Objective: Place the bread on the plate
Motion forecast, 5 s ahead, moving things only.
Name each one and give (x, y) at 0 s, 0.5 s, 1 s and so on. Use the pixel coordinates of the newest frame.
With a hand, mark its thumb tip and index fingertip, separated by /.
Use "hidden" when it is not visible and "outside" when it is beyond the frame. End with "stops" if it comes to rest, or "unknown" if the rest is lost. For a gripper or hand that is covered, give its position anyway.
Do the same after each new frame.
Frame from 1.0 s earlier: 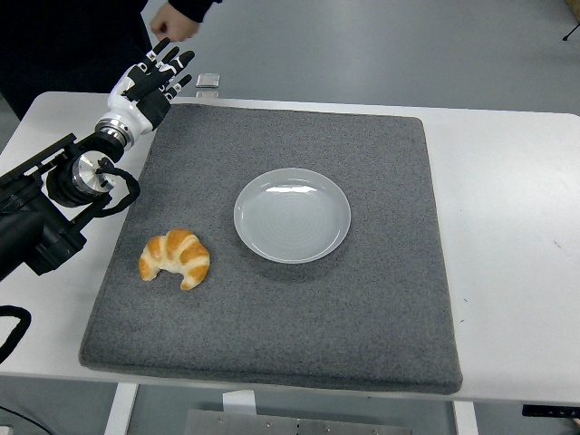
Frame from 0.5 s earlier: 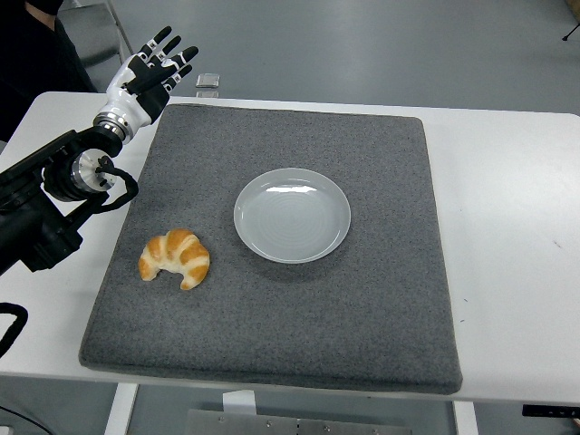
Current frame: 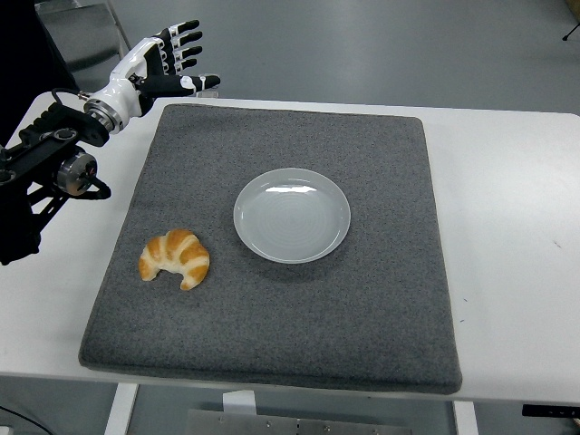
croissant bread: (175, 257) (175, 257) (175, 257) (175, 257) (175, 257) (176, 255) (179, 249) (179, 244) (180, 207) (189, 116) (216, 65)
black and white robot hand: (219, 81)/(198, 23) (227, 156)/(241, 84) (186, 231)/(229, 169) (166, 272)/(223, 217) (168, 282)/(225, 231) (176, 282)/(226, 242) (183, 268)/(219, 249) (186, 259)/(216, 248) (187, 223)/(218, 211) (198, 137)/(233, 122) (224, 88)/(264, 71)

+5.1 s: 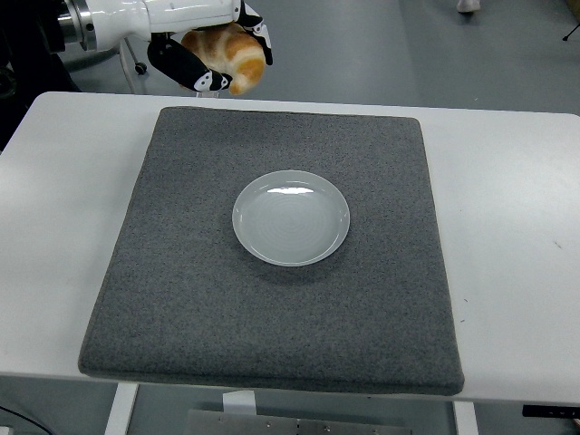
croissant bread: (222, 57) (282, 106) (299, 176) (286, 221) (277, 222) (277, 217) (276, 212) stops
black and white robot hand: (230, 81)/(271, 63) (289, 126)/(326, 113) (306, 192)/(337, 180) (294, 235)/(321, 226) (285, 236)/(311, 226) (284, 230)/(310, 219) (281, 227)/(324, 203) (284, 238)/(341, 188) (309, 185)/(357, 113) (287, 104)/(299, 20) (233, 42)/(212, 0)

